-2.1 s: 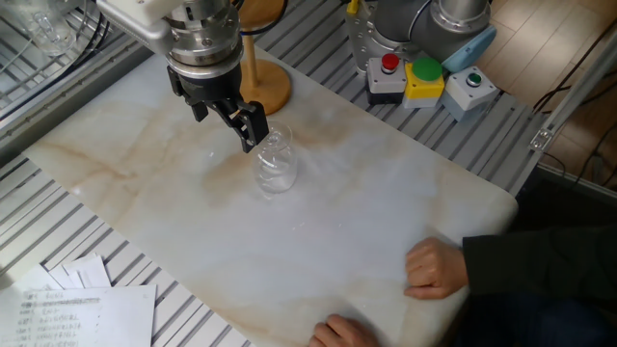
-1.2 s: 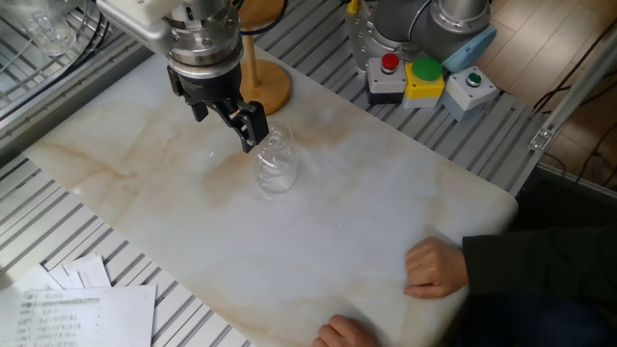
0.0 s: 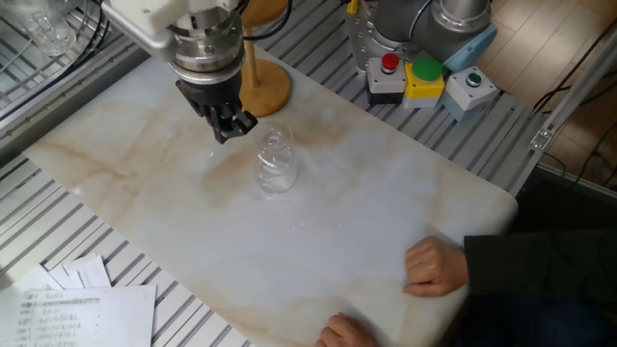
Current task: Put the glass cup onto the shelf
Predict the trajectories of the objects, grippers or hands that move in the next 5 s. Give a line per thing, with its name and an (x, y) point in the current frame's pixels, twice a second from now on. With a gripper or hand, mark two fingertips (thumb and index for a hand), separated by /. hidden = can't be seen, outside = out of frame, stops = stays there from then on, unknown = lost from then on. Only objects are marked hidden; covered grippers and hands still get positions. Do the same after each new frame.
gripper: (224, 136)/(224, 136) (248, 133)/(216, 112) (259, 122)/(212, 104) (241, 127)/(240, 127) (255, 133)/(223, 120) (262, 139)/(210, 117) (235, 129)/(234, 128) (263, 130)/(210, 110) (237, 133)/(236, 133) (258, 144)/(206, 118) (257, 134)/(202, 112)

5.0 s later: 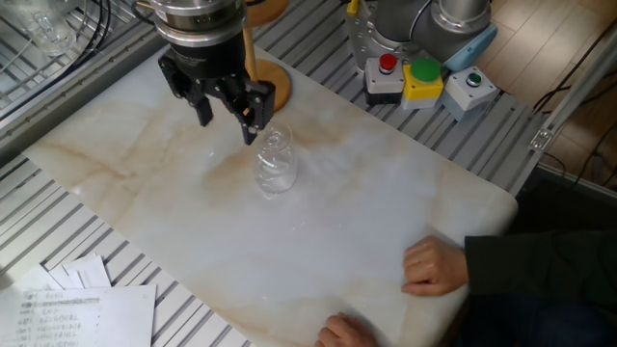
clear stemmed glass cup: (276, 160) (276, 160) (276, 160) (276, 160) (276, 160) (276, 160) (256, 174) (218, 203) stops
hand on the right: (402, 288)/(409, 278) (402, 288)/(409, 278) (402, 288)/(409, 277) (403, 287)/(409, 277) (410, 261)/(409, 254) (366, 212)/(361, 192) (299, 192)/(290, 162) (278, 224)/(268, 206) (358, 256)/(362, 247) (365, 263)/(366, 255) (365, 263)/(366, 255)
gripper: (257, 135)/(202, 113) (245, 130)/(204, 114) (242, 125)/(239, 124) (256, 127)/(256, 126) (284, 127)/(234, 110) (286, 121)/(233, 108) (261, 123)/(260, 123) (256, 127)/(255, 127) (257, 129)/(238, 121) (255, 127)/(212, 114) (239, 140)/(196, 127)

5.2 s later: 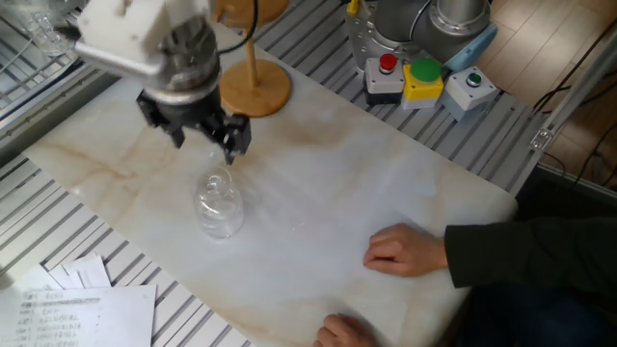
clear stemmed glass cup: (218, 203) (221, 203) (225, 202) (255, 200) (296, 198) stops
hand on the right: (365, 263)/(366, 255) (319, 255)/(318, 231) (261, 246)/(258, 200) (262, 234)/(256, 177) (344, 226)/(339, 193) (387, 236)/(387, 227) (405, 245)/(406, 236) (417, 245)/(418, 236) (429, 245)/(429, 235) (432, 259)/(435, 248) (433, 262)/(436, 252)
gripper: (231, 155)/(185, 140) (225, 180)/(176, 163) (228, 186)/(178, 169) (237, 180)/(186, 166) (244, 182)/(192, 168) (272, 191)/(222, 175) (301, 194)/(253, 177) (309, 185)/(262, 169) (316, 182)/(269, 167) (321, 188)/(276, 173) (319, 190)/(276, 175)

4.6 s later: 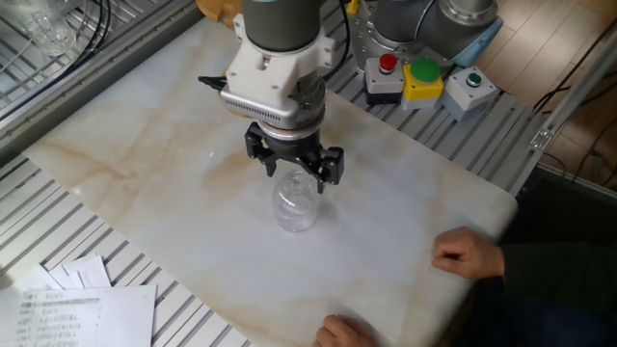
clear stemmed glass cup: (296, 198) (296, 198) (295, 198) (294, 198) (292, 197) (287, 190) (265, 182) (262, 181) (266, 181) (273, 184) (292, 197)
hand on the right: (433, 262)/(436, 252) (433, 262)/(436, 252) (364, 244)/(364, 214) (296, 226)/(292, 175) (321, 221)/(317, 180) (393, 214)/(392, 200) (421, 217)/(423, 207) (435, 196)/(423, 193) (450, 170)/(417, 175) (454, 155)/(408, 164) (421, 187)/(388, 183)
gripper: (321, 188)/(276, 172) (319, 190)/(276, 175) (315, 190)/(276, 176) (313, 189)/(278, 177) (311, 189)/(278, 176) (309, 188)/(277, 175) (299, 181)/(267, 170) (293, 175)/(261, 164) (292, 173)/(260, 163) (302, 178)/(271, 168) (320, 186)/(291, 178)

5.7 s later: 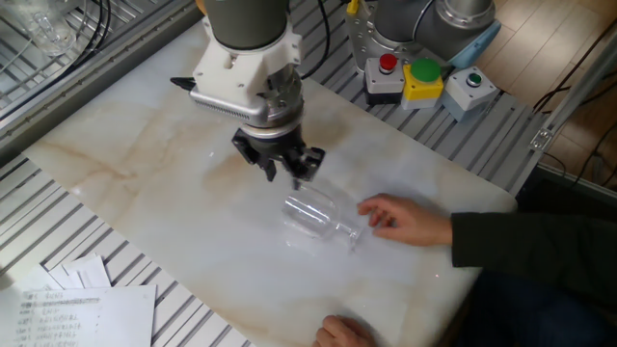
clear stemmed glass cup: (319, 216) (319, 216) (319, 216) (314, 211) (301, 200) (288, 204) (271, 227) (266, 210) hidden hidden hidden
hand on the right: (374, 232)/(359, 210) (372, 223)/(361, 208) (381, 212)/(373, 205) (368, 219)/(357, 207) (354, 206)/(347, 194) (334, 202)/(321, 192) (297, 216)/(271, 207) (298, 204)/(285, 188) (300, 175)/(284, 157) (316, 188)/(301, 171) (336, 212)/(323, 197)
gripper: (299, 185)/(280, 179) (257, 187)/(256, 186) (270, 201)/(263, 198) (327, 216)/(296, 203) (351, 244)/(322, 230) (330, 235)/(303, 223) (321, 230)/(295, 219) (313, 229)/(287, 217) (307, 210)/(270, 195) (295, 195)/(251, 179) (282, 180)/(227, 165)

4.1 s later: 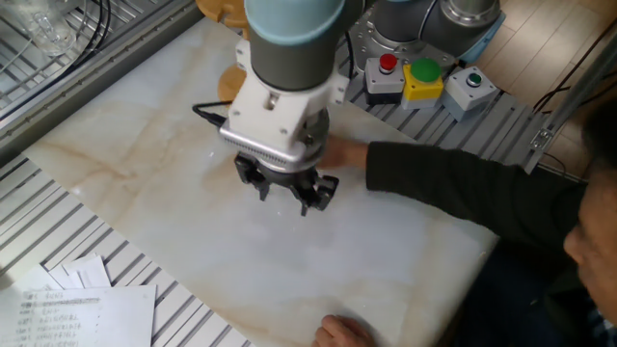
hand on the right: (301, 170)/(283, 150) (320, 193)/(305, 177) (340, 216)/(328, 203) (344, 239)/(335, 219) (289, 252)/(286, 197) (302, 241)/(299, 203) (380, 238)/(380, 229) stops
gripper: (306, 209)/(268, 194) (294, 193)/(247, 176) (282, 180)/(227, 166) (287, 189)/(233, 176) (292, 204)/(239, 190) (291, 212)/(239, 198) (290, 206)/(241, 193) (290, 198)/(243, 186) (289, 195)/(245, 185) (288, 196)/(246, 186) (279, 195)/(256, 189)

